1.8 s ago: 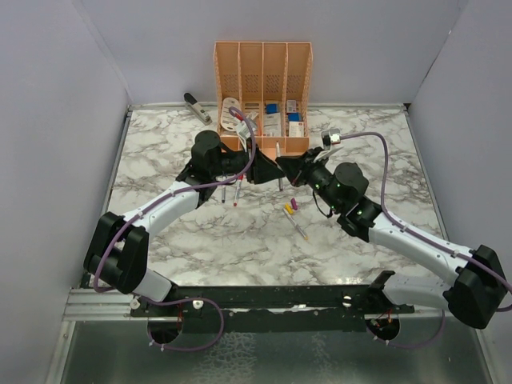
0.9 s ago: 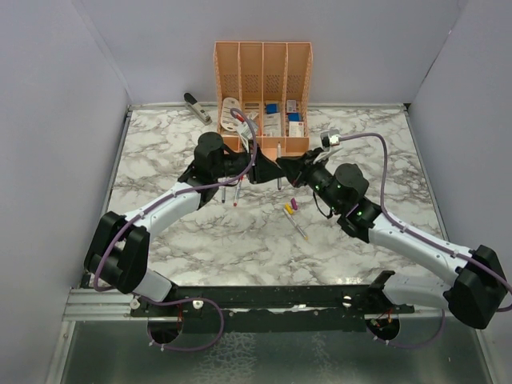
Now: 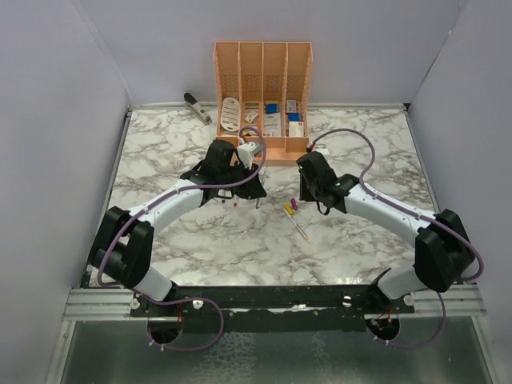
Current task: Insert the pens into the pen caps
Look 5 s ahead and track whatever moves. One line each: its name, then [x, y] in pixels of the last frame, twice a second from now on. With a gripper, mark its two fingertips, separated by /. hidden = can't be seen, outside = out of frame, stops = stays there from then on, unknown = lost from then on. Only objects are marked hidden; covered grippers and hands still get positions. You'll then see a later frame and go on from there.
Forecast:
white pen with purple tip: [261, 188] [262, 194] [263, 195] [263, 195] [263, 195] [265, 195] [274, 193] [285, 191] [293, 188] stops
purple pen cap: [294, 203] hidden hidden [294, 203] [294, 203] [295, 198] [302, 172] [306, 149] [303, 147] [301, 148] [299, 150]
robot's left gripper: [265, 193]/[267, 194] [266, 198]/[268, 199] [267, 199]/[269, 200] [267, 200]/[269, 201] [268, 199]/[269, 200] [268, 199]/[270, 200] [272, 197]/[274, 198] [290, 196]/[292, 197] [297, 193]/[298, 194] stops
robot's right gripper: [302, 192]/[308, 191] [293, 204]/[302, 203] [290, 202]/[298, 201] [293, 201]/[301, 200] [292, 203]/[298, 202] [294, 203]/[295, 203] [299, 170]/[301, 170] [306, 150]/[307, 150] [302, 146]/[303, 146] [300, 150]/[301, 149] [298, 152]/[300, 152]

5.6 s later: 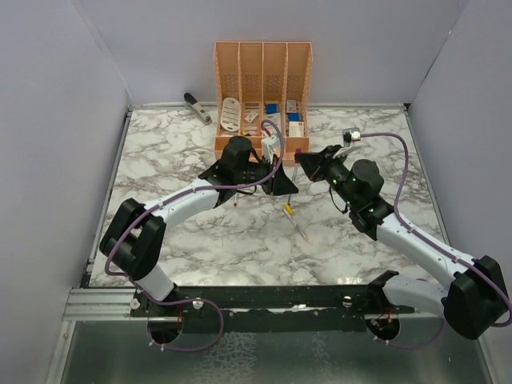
white pen with purple tip: [293, 183] [292, 181] [292, 176] [287, 171] [276, 171] [266, 171] [262, 182] [260, 189] [257, 189] stops
purple pen cap: [298, 153] [296, 157] [294, 153] [290, 150] [279, 151] [268, 151] [265, 162] hidden hidden hidden hidden
robot's left gripper: [297, 189]/[298, 190] [297, 187]/[298, 188] [296, 178]/[297, 179] [290, 172]/[292, 174] [285, 173]/[287, 174] [270, 177]/[272, 178] [265, 184]/[267, 185] [261, 196]/[263, 197] [255, 193]/[259, 193] [250, 189]/[256, 190] [249, 183]/[256, 183]
robot's right gripper: [298, 154]/[299, 153] [295, 158]/[296, 158] [293, 154]/[294, 154] [290, 153]/[291, 153] [285, 153]/[287, 153] [276, 159]/[279, 159] [278, 162]/[288, 159] [290, 171]/[300, 169] [291, 195]/[300, 193] [293, 211]/[301, 209] [291, 223]/[298, 220]

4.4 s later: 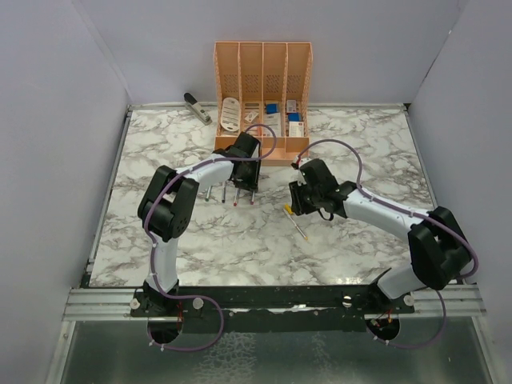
white pen with yellow tip: [296, 225] [296, 225] [295, 224] [286, 204] [279, 185] [281, 169] [279, 164] [276, 164] [271, 168] [264, 177] [262, 179]
robot's left gripper: [250, 189]/[256, 190] [249, 187]/[256, 188] [248, 170]/[255, 171] [243, 176]/[250, 177] [250, 181]/[256, 182] [270, 176]/[274, 178] [277, 172]/[281, 175] [279, 174]/[281, 176] [277, 176]/[277, 177] [265, 189]/[266, 189] [265, 190]/[265, 190]
robot's right gripper: [293, 209]/[301, 206] [292, 221]/[299, 218] [290, 224]/[294, 222] [286, 223]/[287, 223] [279, 180]/[280, 180] [282, 165]/[284, 165] [279, 161]/[280, 161] [275, 164]/[276, 164] [276, 164]/[282, 163] [286, 180]/[294, 179] [289, 206]/[296, 203]

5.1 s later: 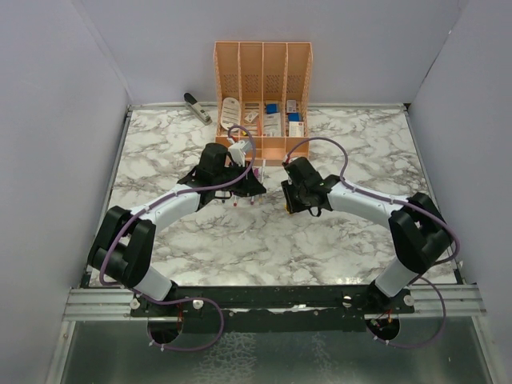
white pen with yellow tip: [262, 179] [263, 181] [262, 181] [261, 181] [270, 183] [279, 182] [284, 181] [287, 181] [287, 182] [287, 181] [288, 176]
yellow pen cap: [289, 209] [289, 209] [289, 209] [289, 209] [299, 165] [300, 146] [297, 146] [296, 146] stops
robot's left gripper: [265, 190]/[265, 190] [265, 191]/[266, 192] [265, 193]/[266, 193] [263, 191]/[264, 191] [266, 191]/[267, 191] [282, 192]/[283, 193] [288, 191]/[289, 192] stops
robot's right gripper: [288, 208]/[296, 206] [286, 209]/[294, 206] [285, 210]/[291, 208] [288, 208]/[290, 207] [299, 166]/[300, 166] [300, 148]/[302, 148] [295, 151]/[296, 151] stops

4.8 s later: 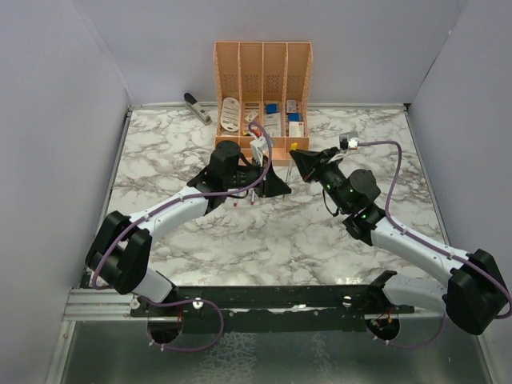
white pen with yellow tip: [288, 178] [287, 173] [286, 169] [283, 167] [278, 168] [272, 173] [270, 185] [270, 191] stops
yellow pen cap: [294, 147] [291, 147] [289, 146] [285, 145] [280, 146] hidden [275, 172] hidden hidden [266, 176] [266, 176]
robot's left gripper: [291, 189]/[291, 190] [290, 187]/[291, 188] [288, 176]/[289, 177] [284, 175]/[285, 176] [279, 177]/[280, 178] [274, 177]/[274, 177] [270, 201]/[271, 201] [267, 197]/[273, 198] [266, 197]/[272, 198] [265, 176]/[270, 177] [197, 166]/[204, 165]
robot's right gripper: [293, 150]/[294, 150] [291, 153]/[292, 153] [287, 149]/[288, 148] [283, 150]/[285, 150] [277, 153]/[279, 152] [272, 162]/[285, 158] [295, 149]/[311, 147] [300, 150]/[316, 150] [300, 152]/[316, 151] [306, 155]/[327, 155] [351, 150]/[371, 156]

